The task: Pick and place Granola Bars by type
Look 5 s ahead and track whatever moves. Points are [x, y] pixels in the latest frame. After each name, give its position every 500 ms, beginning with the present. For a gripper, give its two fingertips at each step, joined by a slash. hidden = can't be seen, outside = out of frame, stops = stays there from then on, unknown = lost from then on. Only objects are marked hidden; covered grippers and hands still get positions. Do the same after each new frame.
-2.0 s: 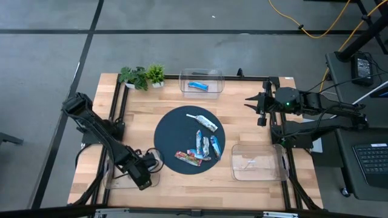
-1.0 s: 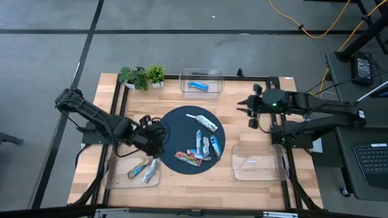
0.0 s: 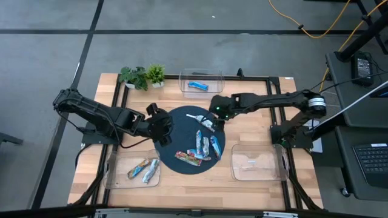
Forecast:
silver and light blue granola bar: [207, 124] [207, 124] [207, 123] [206, 123] [206, 116] [217, 107] [228, 112] [210, 116] [205, 117] [202, 117] [201, 115]
robot's left gripper: [172, 120]/[174, 124] [172, 120]/[173, 123] [172, 120]/[173, 123] [172, 120]/[173, 123] [172, 119]/[173, 123] [175, 118]/[176, 122] [185, 119]/[186, 123] [193, 109]/[195, 116] [195, 104]/[197, 117] [195, 103]/[197, 115] [197, 108]/[197, 114]
robot's right gripper: [213, 122]/[216, 115] [211, 129]/[214, 123] [208, 133]/[211, 127] [209, 132]/[211, 129] [214, 123]/[214, 122] [224, 118]/[223, 116] [229, 121]/[228, 120] [215, 125]/[214, 124] [209, 126]/[209, 125] [207, 125]/[207, 124] [206, 124]/[206, 123]

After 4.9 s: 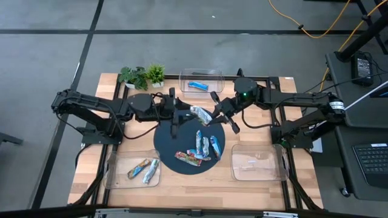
silver and light blue granola bar: [201, 116] [202, 114] [196, 114] [157, 144] [131, 159] [126, 163] [126, 167] stops
robot's left gripper: [197, 108]/[197, 115] [197, 110]/[197, 110] [191, 110]/[191, 110] [158, 145]/[158, 145] [130, 156]/[130, 156] [126, 161]/[126, 161] [129, 162]/[129, 162] [127, 162]/[127, 164] [124, 163]/[124, 169] [138, 156]/[139, 161] [151, 139]/[153, 144]
robot's right gripper: [206, 124]/[206, 123] [207, 125]/[205, 122] [217, 116]/[215, 110] [227, 110]/[226, 103] [222, 111]/[221, 105] [220, 112]/[219, 106] [220, 112]/[219, 106] [220, 112]/[219, 106] [221, 113]/[219, 107] [226, 124]/[224, 118] [214, 135]/[213, 129]

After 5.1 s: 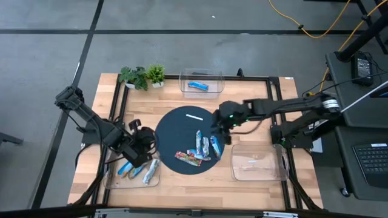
blue granola bar: [216, 147] [216, 147] [216, 147] [215, 147] [213, 147] [220, 146] [239, 144] [257, 143] [268, 146] [272, 153] [272, 159]
robot's left gripper: [152, 137]/[154, 141] [154, 134]/[156, 138] [156, 133]/[158, 138] [156, 133]/[158, 138] [156, 132]/[158, 137] [156, 132]/[158, 136] [157, 132]/[158, 136] [157, 130]/[159, 134] [158, 129]/[160, 133] stops
robot's right gripper: [211, 133]/[211, 128] [211, 136]/[213, 132] [210, 139]/[215, 132] [212, 141]/[216, 134] [213, 140]/[213, 139] [206, 130]/[206, 130] [214, 126]/[214, 126] [249, 129]/[249, 129] [266, 133]/[266, 133] [270, 142]/[270, 142] [262, 150]/[261, 150]

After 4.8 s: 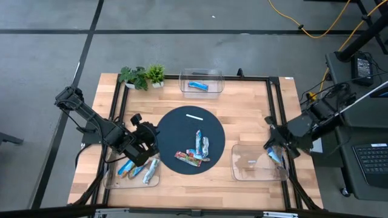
blue granola bar: [275, 157] [268, 162] [261, 167] [258, 168] stops
robot's right gripper: [265, 148]/[265, 148] [258, 152]/[258, 152] [253, 154]/[253, 154] [248, 157]/[247, 156] [246, 160]/[246, 160] [249, 162]/[249, 161] [249, 162]/[249, 160] [248, 157]/[247, 152] [238, 151]/[236, 146] [224, 149]/[222, 144] [217, 152]/[213, 145]

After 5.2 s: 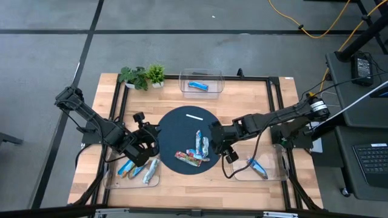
silver and dark blue granola bar: [206, 147] [206, 147] hidden hidden hidden hidden hidden hidden [227, 133] [250, 139] [257, 145]
robot's right gripper: [215, 152]/[211, 144] [210, 154]/[205, 147] [206, 159]/[201, 152] [205, 158]/[202, 154] [204, 155]/[203, 155] [199, 151]/[199, 151] [206, 150]/[206, 150] [215, 142]/[215, 142] [223, 136]/[223, 136] [257, 142]/[257, 142] [267, 142]/[267, 142]

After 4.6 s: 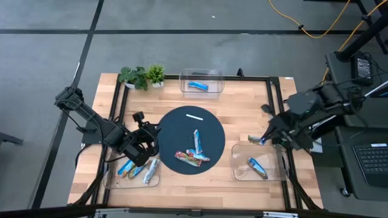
silver and dark blue granola bar: [256, 140] [257, 146] [257, 152] [258, 156] [259, 158] [255, 160] [253, 160] [253, 162] [253, 162] hidden [254, 162]
robot's right gripper: [262, 141]/[261, 141] [266, 145]/[266, 144] [263, 157]/[262, 157] [259, 158]/[259, 158] [259, 161]/[258, 161] [255, 160]/[255, 160] [255, 158]/[255, 158] stops

